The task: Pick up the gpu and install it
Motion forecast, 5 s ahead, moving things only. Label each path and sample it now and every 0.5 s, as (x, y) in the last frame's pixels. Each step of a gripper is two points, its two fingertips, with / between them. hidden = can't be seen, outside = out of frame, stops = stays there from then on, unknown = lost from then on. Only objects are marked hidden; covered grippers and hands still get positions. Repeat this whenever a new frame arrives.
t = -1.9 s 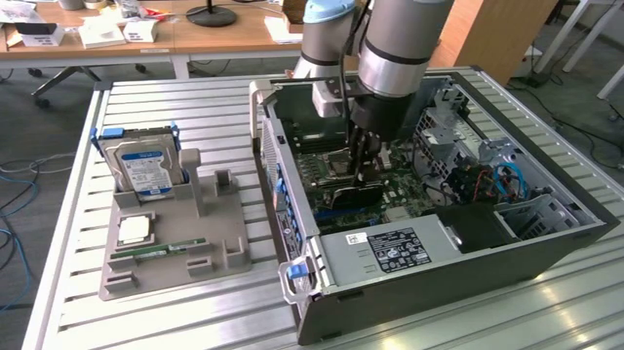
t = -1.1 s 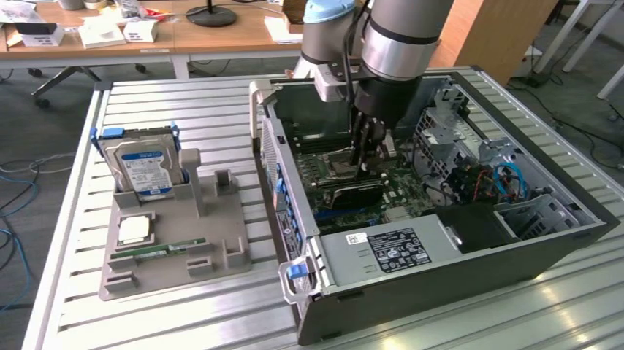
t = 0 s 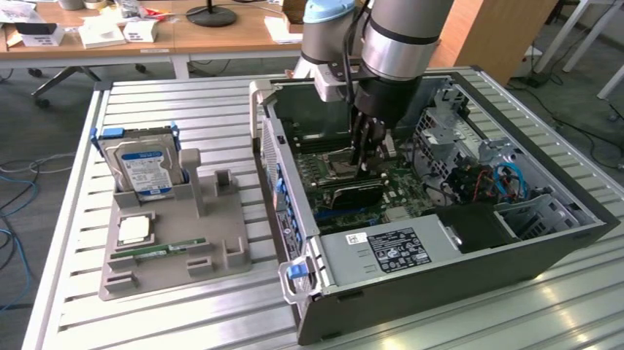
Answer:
gripper: (355, 167)/(361, 178) (356, 169)/(359, 176) (358, 172)/(358, 172) (357, 172)/(357, 172) (354, 172)/(355, 172) (348, 172)/(348, 173) (347, 174)/(347, 174) (346, 177)/(346, 177) stops

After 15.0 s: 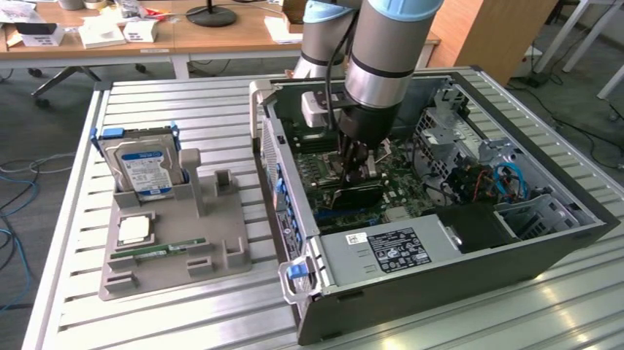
gripper: (346, 186)/(346, 187) (347, 182)/(347, 182) (348, 179)/(348, 179) (348, 178)/(348, 179) (343, 179)/(343, 179) (335, 180)/(335, 181) (328, 181)/(328, 182) (322, 182)/(323, 182) (318, 183)/(318, 183) (313, 183)/(313, 184) (309, 184)/(309, 184)

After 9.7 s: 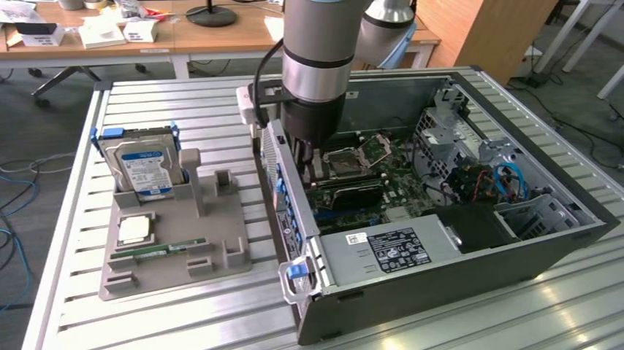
gripper: (301, 189)/(301, 190) (301, 190)/(301, 190) (301, 190)/(301, 190) (302, 189)/(302, 190) (303, 189)/(303, 189) (306, 189)/(306, 189) (310, 188)/(310, 188) (314, 187)/(315, 187) (320, 186)/(320, 187) (327, 185)/(327, 185) (333, 184)/(334, 184)

